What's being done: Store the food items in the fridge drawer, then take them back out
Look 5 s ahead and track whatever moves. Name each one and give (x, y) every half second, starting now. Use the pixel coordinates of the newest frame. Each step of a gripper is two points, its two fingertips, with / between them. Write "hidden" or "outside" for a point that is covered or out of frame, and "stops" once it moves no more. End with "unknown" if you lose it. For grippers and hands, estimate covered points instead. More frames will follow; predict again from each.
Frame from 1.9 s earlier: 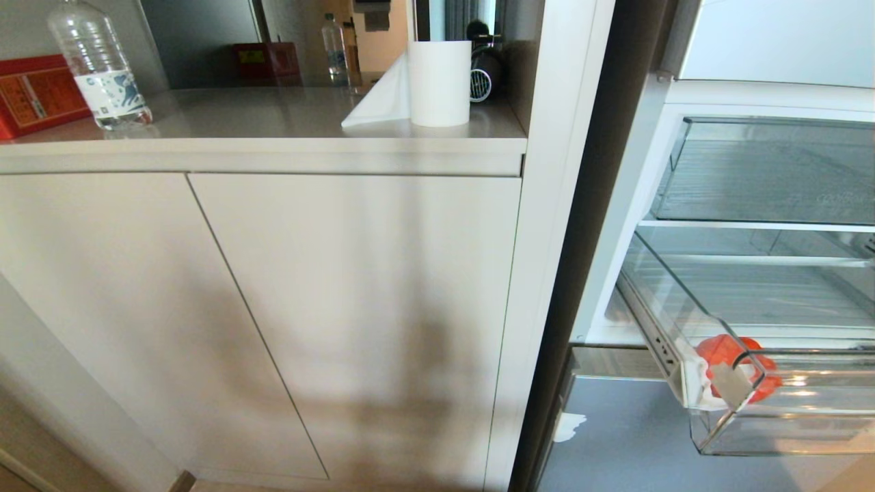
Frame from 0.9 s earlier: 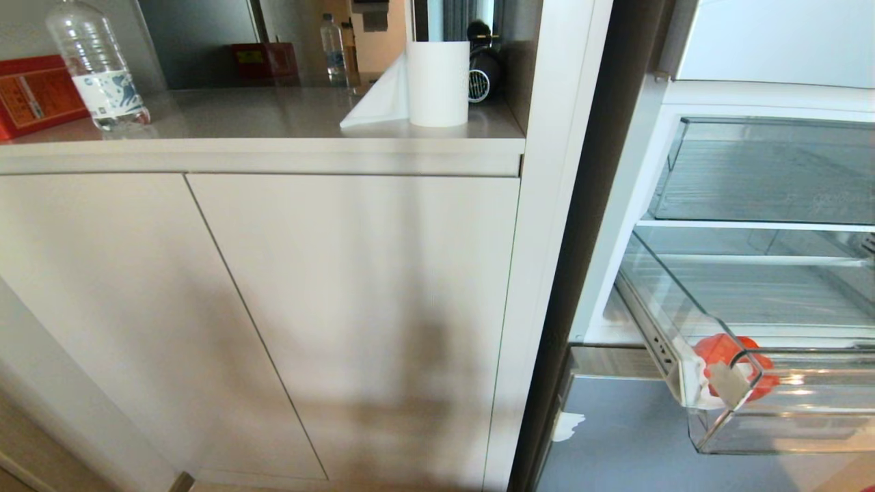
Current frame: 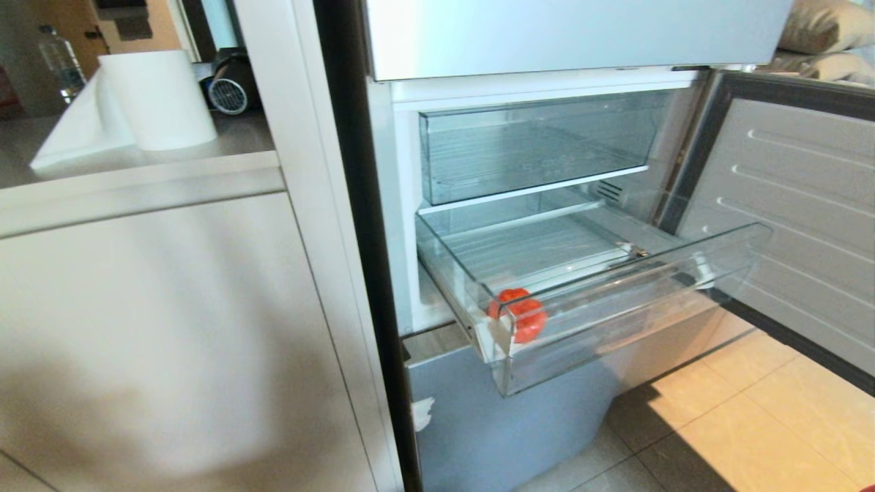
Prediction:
red tomato: (517, 316) (401, 318) (376, 323) (364, 327) stops
clear plastic fridge drawer: (574, 277) (438, 276) (408, 278) (392, 279) stops
fridge door with gray seal: (790, 213) (713, 212) (694, 209) (684, 208) stops

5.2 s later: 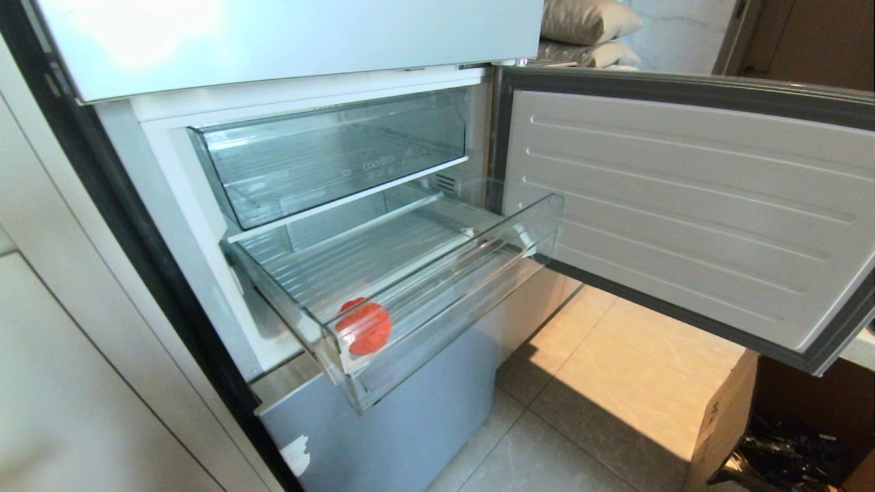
red tomato: (364, 327) (364, 327) (364, 327) (419, 325) (512, 322) (609, 332) (621, 338) stops
clear plastic fridge drawer: (392, 279) (392, 279) (392, 279) (459, 280) (571, 283) (684, 299) (697, 305) stops
fridge door with gray seal: (684, 208) (684, 208) (684, 208) (721, 211) (784, 216) (844, 243) (850, 250) stops
right gripper: outside outside outside outside outside outside outside outside (777, 255)/(784, 259) (682, 270)/(691, 273) (636, 286)/(674, 287)

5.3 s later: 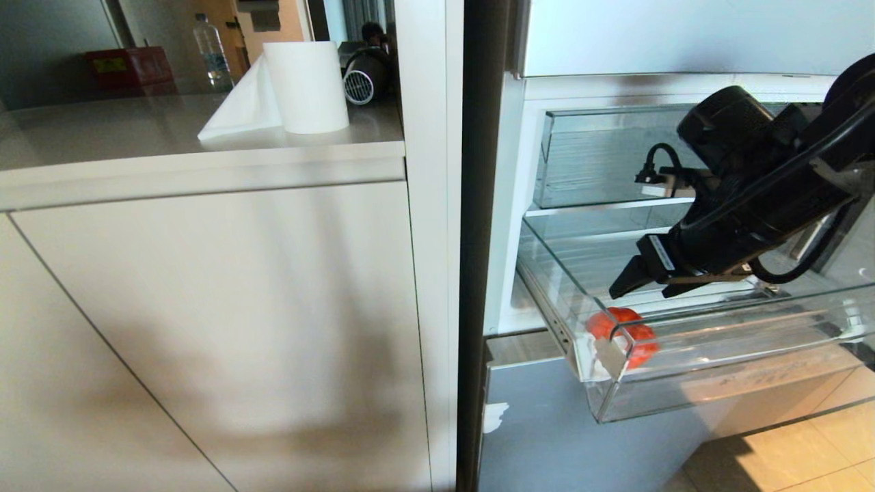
red tomato: (621, 338) (622, 338) (627, 339) (632, 340) (639, 333) (648, 322) (751, 268) hidden hidden (853, 488) hidden
clear plastic fridge drawer: (697, 305) (697, 305) (697, 305) (698, 306) (700, 308) (701, 310) (706, 319) (708, 323) (708, 323) (706, 322) (647, 309)
fridge door with gray seal: (850, 250) (850, 250) (850, 250) (850, 250) (850, 250) (850, 250) (850, 250) (850, 250) (850, 250) (849, 248) (819, 232)
right gripper: (611, 294)/(664, 294) (593, 312)/(654, 313) (591, 323)/(651, 326) (597, 336)/(660, 337) (607, 334)/(659, 335) (619, 325)/(659, 326) (720, 278)/(756, 277) outside outside outside outside

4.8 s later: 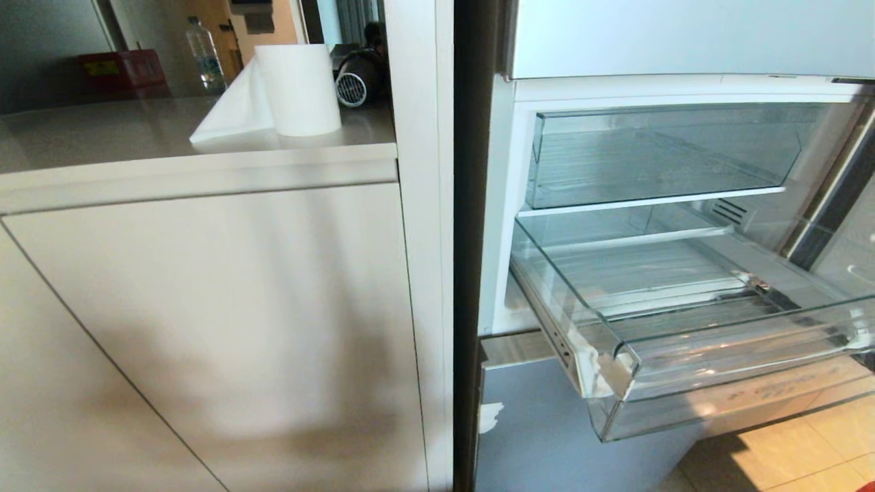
red tomato: hidden (870, 489) (870, 489) (871, 489) hidden hidden hidden hidden hidden (870, 287) (870, 287)
clear plastic fridge drawer: (703, 321) (562, 292) (432, 291) (375, 297) stops
fridge door with gray seal: (846, 246) (777, 213) (707, 212) (659, 205) stops

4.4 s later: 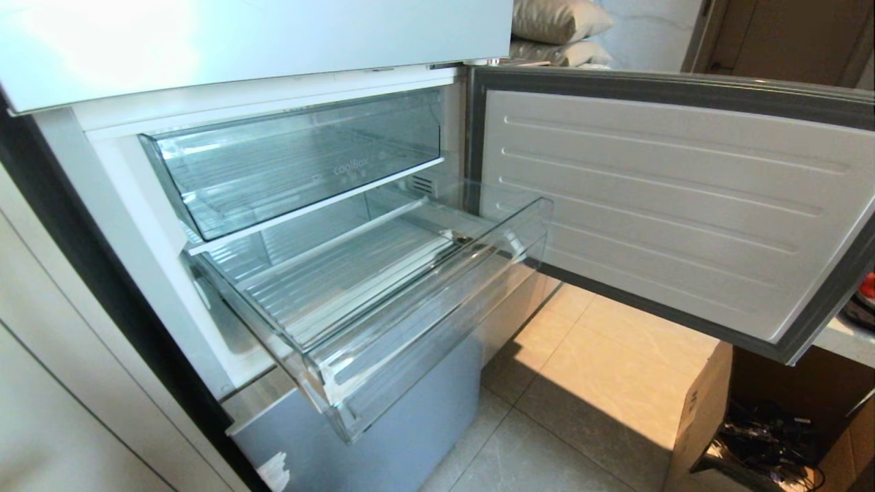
clear plastic fridge drawer: (375, 297) (375, 297) (375, 297) (375, 297) (375, 297) (421, 296) (484, 295) (548, 294) (551, 283) (534, 263) (508, 233)
fridge door with gray seal: (659, 205) (659, 205) (659, 205) (659, 205) (659, 205) (688, 207) (728, 211) (767, 214) (775, 215) stops
right gripper: outside outside outside outside outside outside outside outside outside (598, 294)/(605, 291) (579, 273)/(586, 270)

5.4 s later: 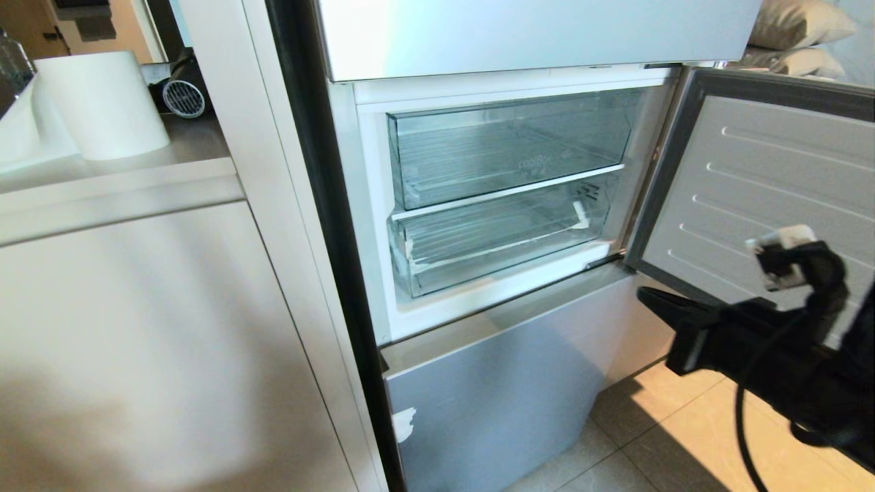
right gripper: (637, 294)/(644, 290) (844, 441)/(850, 435) outside outside outside outside outside outside outside outside outside

